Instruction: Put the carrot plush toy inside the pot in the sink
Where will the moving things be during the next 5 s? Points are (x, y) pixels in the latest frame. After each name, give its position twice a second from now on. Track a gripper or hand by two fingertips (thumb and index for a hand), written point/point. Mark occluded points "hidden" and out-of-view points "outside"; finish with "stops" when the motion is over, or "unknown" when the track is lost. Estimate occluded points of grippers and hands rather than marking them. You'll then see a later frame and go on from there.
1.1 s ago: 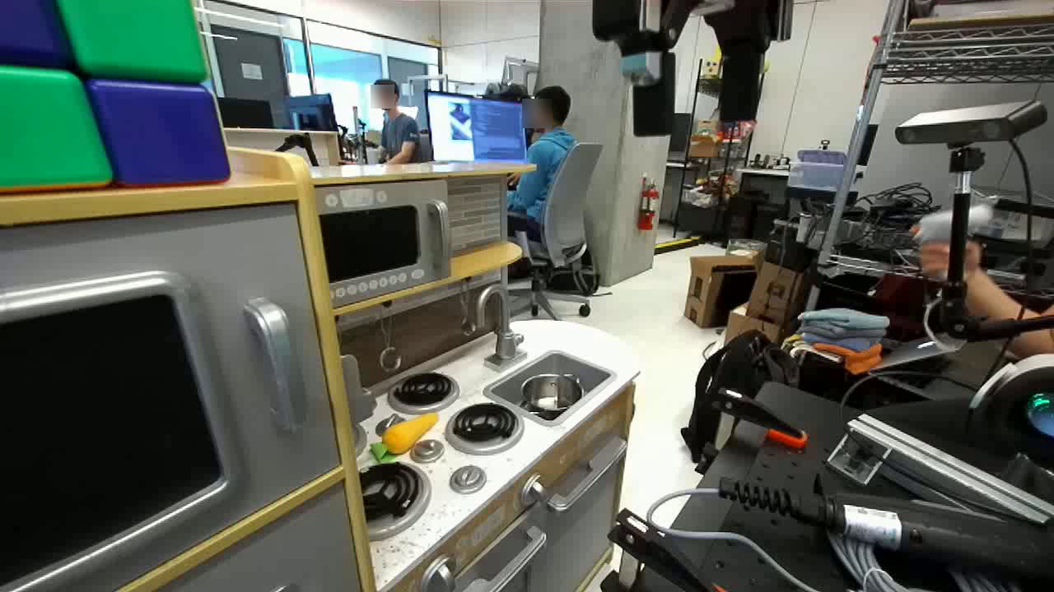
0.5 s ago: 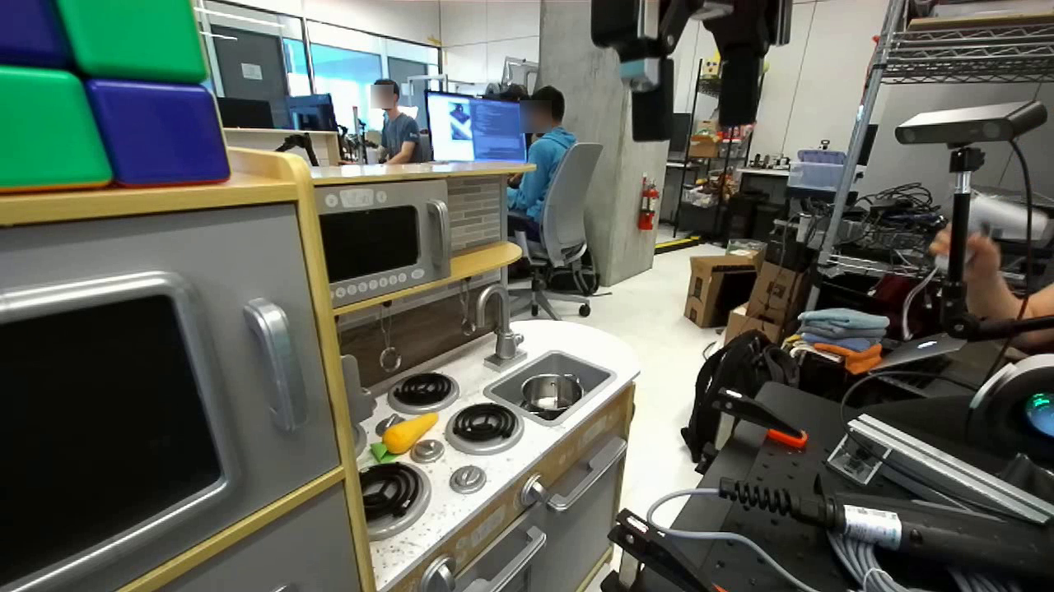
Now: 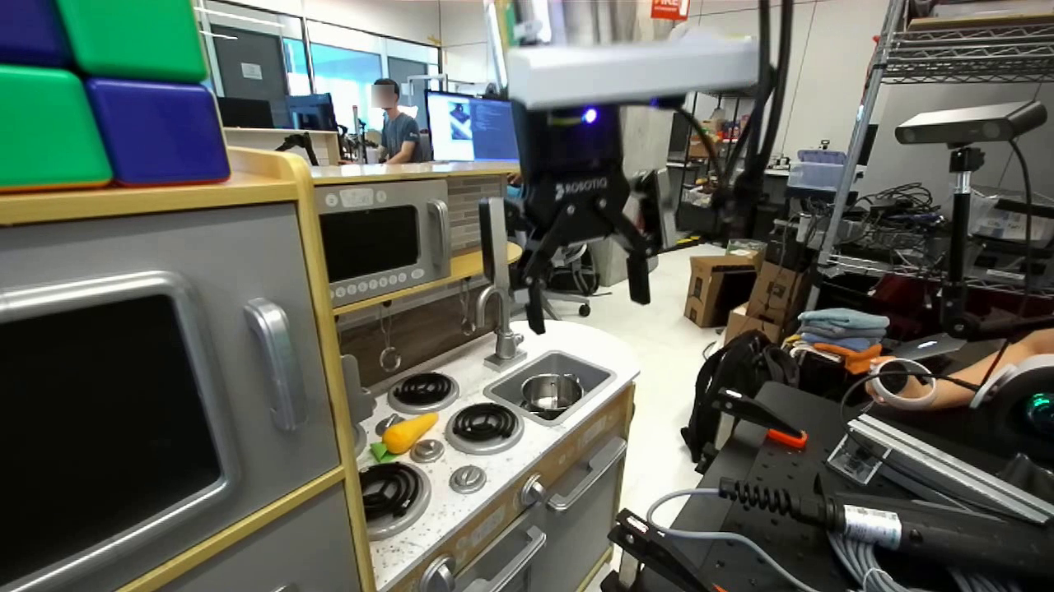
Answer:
human hand: (889, 373)/(871, 386) (889, 378)/(871, 391) (913, 329)/(897, 340) (969, 307)/(955, 320) (944, 347)/(929, 367) (939, 364)/(918, 384) (934, 381)/(907, 402) (931, 392)/(903, 409) (922, 405)/(889, 418) (923, 394)/(891, 408) (930, 317)/(909, 331)
gripper: (639, 296)/(546, 323) (557, 352)/(485, 359) (521, 347)/(461, 349) (511, 352)/(452, 352) (498, 383)/(444, 382) (480, 391)/(428, 392) (452, 403)/(400, 402) (445, 419)/(391, 419) (444, 423)/(391, 424) (440, 424)/(399, 426) (426, 418)/(415, 419)

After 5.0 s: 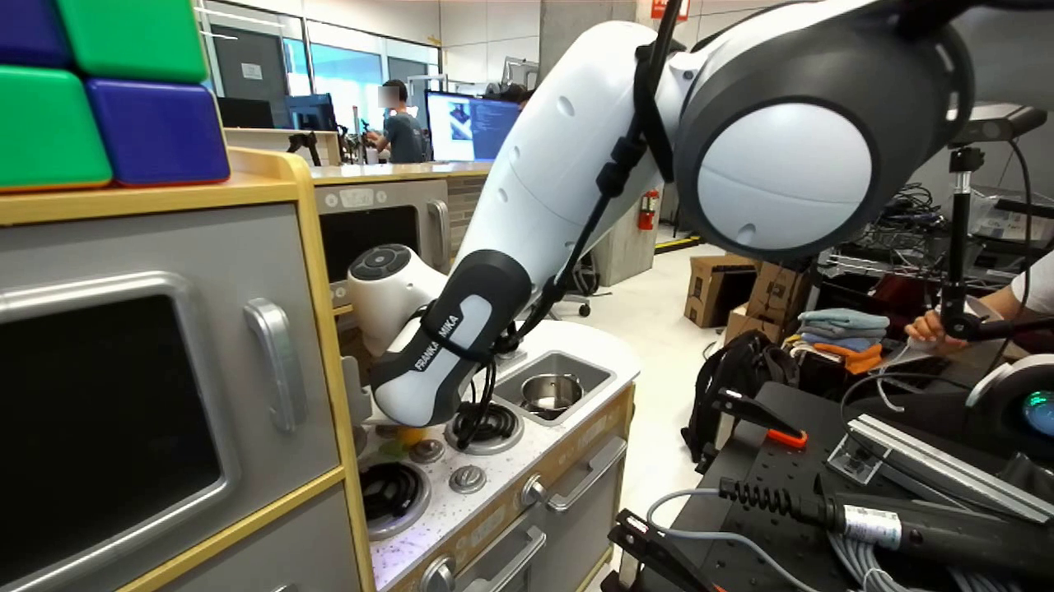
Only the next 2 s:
orange carrot plush toy: (410, 431) (482, 393) (534, 384) (547, 365) (551, 394)
human hand: (930, 317)/(909, 331) (987, 340)/(968, 353) (967, 333)/(949, 343) (972, 334)/(953, 346) (981, 296)/(964, 309)
gripper: (426, 418)/(415, 419) (497, 384)/(492, 384) (550, 376)/(546, 376) (560, 357)/(556, 357) (570, 356)/(547, 352)

